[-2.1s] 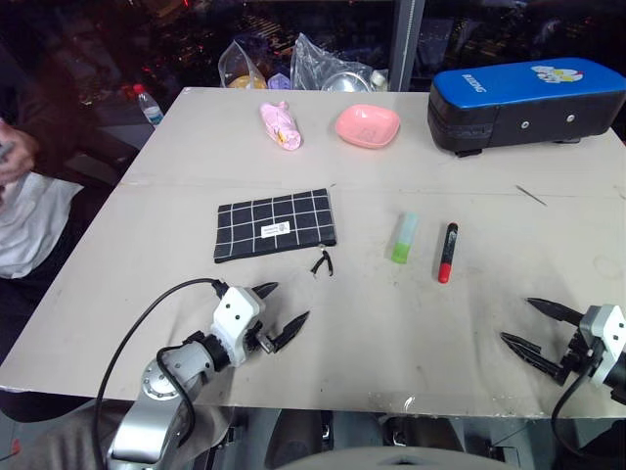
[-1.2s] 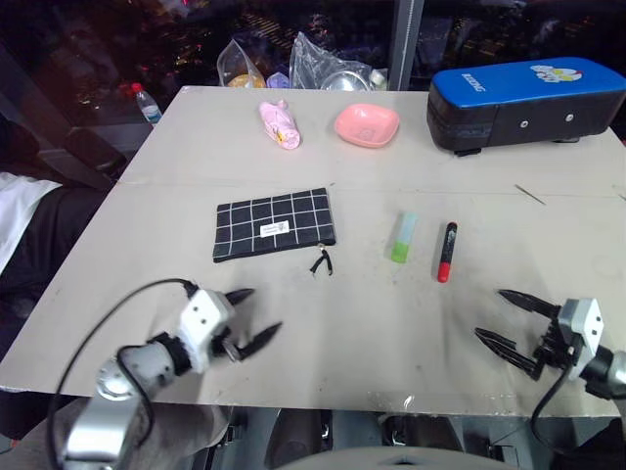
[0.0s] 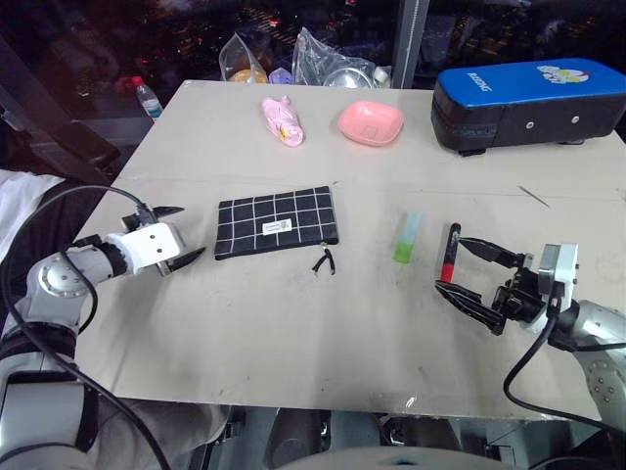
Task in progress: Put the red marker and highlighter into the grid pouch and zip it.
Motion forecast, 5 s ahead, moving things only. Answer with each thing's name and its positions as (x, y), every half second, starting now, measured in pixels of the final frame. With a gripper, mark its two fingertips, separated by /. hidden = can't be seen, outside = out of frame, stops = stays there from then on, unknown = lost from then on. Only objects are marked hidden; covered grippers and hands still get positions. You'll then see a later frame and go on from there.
black grid pouch: (276, 224) (296, 218) (325, 207) (347, 193) (364, 184) (379, 178) (396, 188) (393, 198) stops
left gripper: (185, 209)/(206, 247) (240, 207)/(250, 247) (283, 200)/(295, 239) (313, 186)/(327, 221) (338, 180)/(345, 205) (351, 181)/(356, 195) (361, 197)/(364, 203) (356, 211)/(359, 216) (354, 215)/(357, 220) stops
right gripper: (434, 283)/(458, 239) (433, 284)/(459, 241) (435, 279)/(464, 238) (441, 273)/(473, 236) (444, 267)/(479, 233) (445, 255)/(484, 225) (436, 232)/(475, 213) (426, 211)/(455, 203) (427, 194)/(439, 190) (428, 195)/(432, 191) (416, 206)/(420, 202)

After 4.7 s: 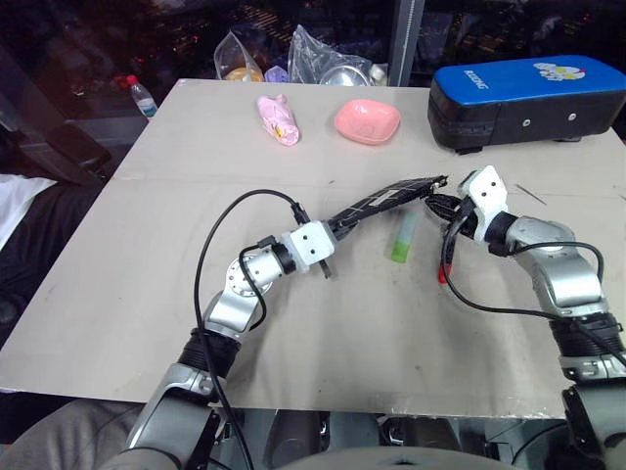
red and black marker: (448, 253) (448, 253) (448, 253) (448, 253) (448, 253) (448, 253) (448, 253) (448, 253) (448, 253) (461, 249) (465, 219)
right gripper: (425, 200)/(429, 196) (410, 210)/(413, 206) (395, 220)/(397, 215) (374, 233)/(376, 227) (378, 259)/(386, 226) (409, 217)/(413, 205) (384, 217)/(387, 211) (387, 229)/(399, 182) (414, 253)/(439, 229) (451, 262)/(472, 256) (471, 230)/(477, 222)

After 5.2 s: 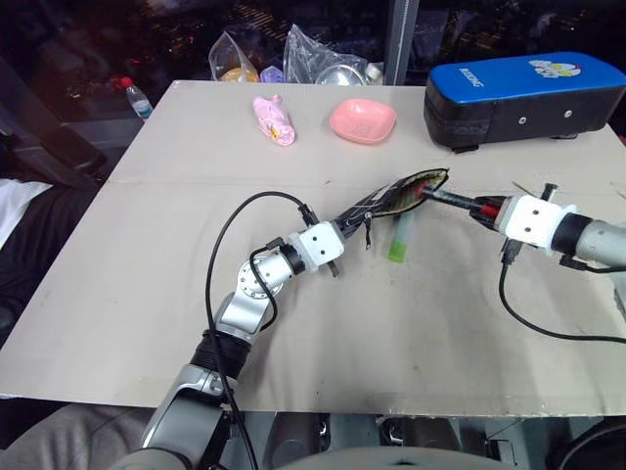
black grid pouch: (397, 198) (403, 199) (398, 195) (384, 183) (372, 177) (371, 177) (379, 178) (400, 189) (416, 201) (424, 199) (426, 202)
red and black marker: (459, 201) (430, 200) (386, 203) (362, 197) (352, 193) (351, 193) (354, 195) (372, 202) hidden hidden (395, 212)
green highlighter: (405, 238) (405, 238) (405, 238) (405, 238) (405, 238) (402, 229) (467, 199) (448, 187) (414, 205) (415, 206) (423, 205)
left gripper: (360, 215)/(363, 220) (365, 215)/(368, 220) (366, 213)/(369, 218) (348, 203)/(351, 208) (334, 198)/(336, 203) (334, 198)/(336, 203) (344, 201)/(347, 206) (363, 206)/(366, 211) (378, 214)/(380, 219) (380, 212)/(383, 217) (386, 216)/(389, 221)
right gripper: (469, 212)/(473, 200) (441, 203)/(444, 188) (406, 214)/(410, 178) (416, 217)/(443, 180) (385, 240)/(419, 221) (396, 240)/(410, 234) (468, 213)/(478, 203) (460, 197)/(463, 177) (419, 213)/(421, 188) (437, 192)/(438, 185) (388, 258)/(416, 239)

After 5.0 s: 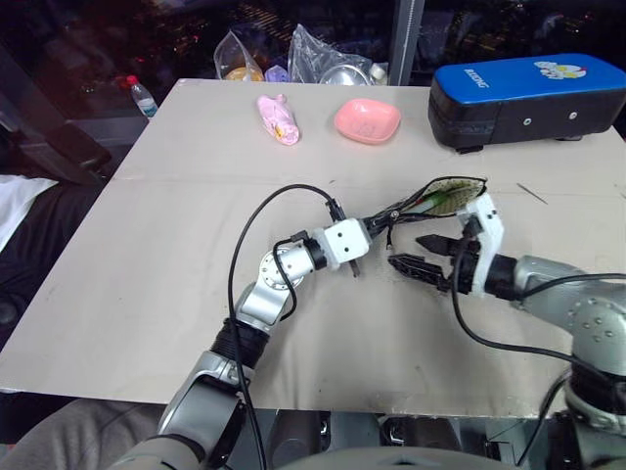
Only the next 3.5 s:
black grid pouch: (426, 202) (419, 211) (411, 214) (401, 208) (402, 205) (402, 208) stops
left gripper: (386, 216)/(389, 221) (381, 225)/(384, 230) (376, 229)/(379, 234) (362, 223)/(365, 228) (365, 224)/(368, 229) (366, 228)/(369, 233) (366, 229)/(369, 234) (369, 232)/(372, 237)
right gripper: (388, 258)/(416, 239) (379, 237)/(392, 228) (392, 239)/(396, 233) (471, 225)/(472, 221) (388, 242)/(399, 238) (368, 239)/(379, 232) (377, 233)/(380, 228) (453, 212)/(456, 207)

